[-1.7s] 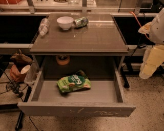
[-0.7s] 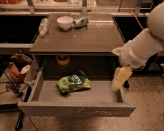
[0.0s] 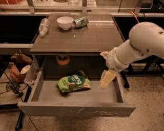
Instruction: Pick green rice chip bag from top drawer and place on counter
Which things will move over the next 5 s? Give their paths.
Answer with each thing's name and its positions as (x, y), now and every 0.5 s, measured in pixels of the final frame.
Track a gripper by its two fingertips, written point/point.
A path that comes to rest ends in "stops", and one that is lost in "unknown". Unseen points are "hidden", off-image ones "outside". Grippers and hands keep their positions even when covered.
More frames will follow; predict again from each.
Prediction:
green rice chip bag: (74, 82) (74, 82) (74, 82) (74, 82) (74, 82) (74, 82) (74, 82) (74, 82) (74, 82) (76, 80) (85, 78)
robot gripper with yellow fingers: (101, 88)/(100, 54) (96, 89)/(96, 55) (88, 89)/(88, 57) (81, 90)/(79, 59) (78, 91)/(75, 61) (75, 92)/(72, 63) (74, 92)/(71, 64) (71, 95)/(69, 68) (70, 89)/(68, 73) (73, 84)/(72, 74) (81, 81)/(81, 71)

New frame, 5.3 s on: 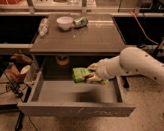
green rice chip bag: (90, 77) (92, 77) (91, 71) (89, 61) (87, 47) (86, 38) (87, 39) (81, 40) stops
robot gripper with yellow fingers: (87, 79)/(87, 69) (89, 79)/(90, 68) (88, 74)/(88, 63) (86, 64)/(85, 52) (83, 50)/(83, 38) (82, 41)/(81, 29) (84, 42)/(83, 32) (79, 43)/(78, 33) (78, 43)/(77, 33) (78, 47)/(77, 33) (80, 51)/(78, 29)

